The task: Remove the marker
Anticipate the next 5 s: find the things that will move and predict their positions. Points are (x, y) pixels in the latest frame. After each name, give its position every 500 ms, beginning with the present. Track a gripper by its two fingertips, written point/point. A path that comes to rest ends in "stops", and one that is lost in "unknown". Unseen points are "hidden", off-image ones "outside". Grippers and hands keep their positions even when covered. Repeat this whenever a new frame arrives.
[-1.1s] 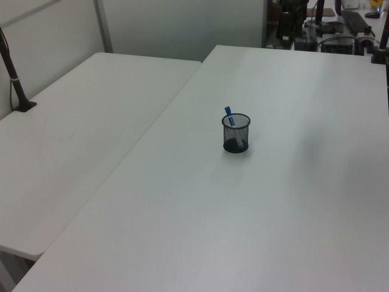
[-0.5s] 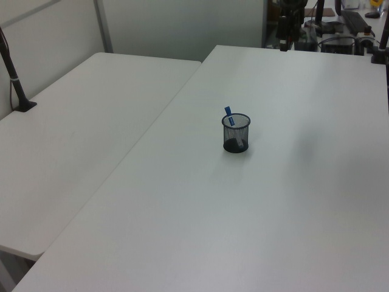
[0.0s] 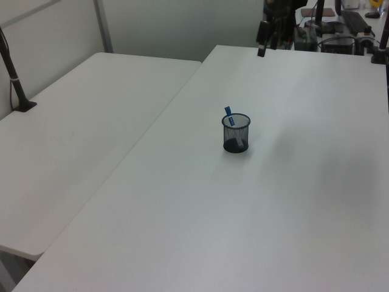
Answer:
blue and white marker: (235, 127) (235, 127) (235, 127) (235, 127) (235, 127) (235, 123) (231, 110) (243, 81) (287, 87) (308, 119) (306, 141)
gripper: (272, 50)/(261, 57) (245, 72)/(234, 77) (233, 95)/(225, 101) (228, 103)/(222, 109) (226, 109)/(223, 111) (224, 107)/(222, 109) (220, 91)/(218, 93) (231, 57)/(228, 59) (272, 70)/(272, 72) (284, 113)/(285, 116) (285, 137)/(286, 140)

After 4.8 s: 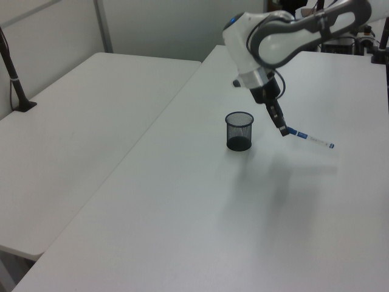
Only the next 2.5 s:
blue and white marker: (310, 137) (300, 147) (298, 153) stops
gripper: (285, 132)/(286, 135) (276, 143)/(277, 146) (272, 146)/(274, 152) (265, 131)/(267, 148) (267, 80)/(265, 95) (284, 48)/(278, 61)

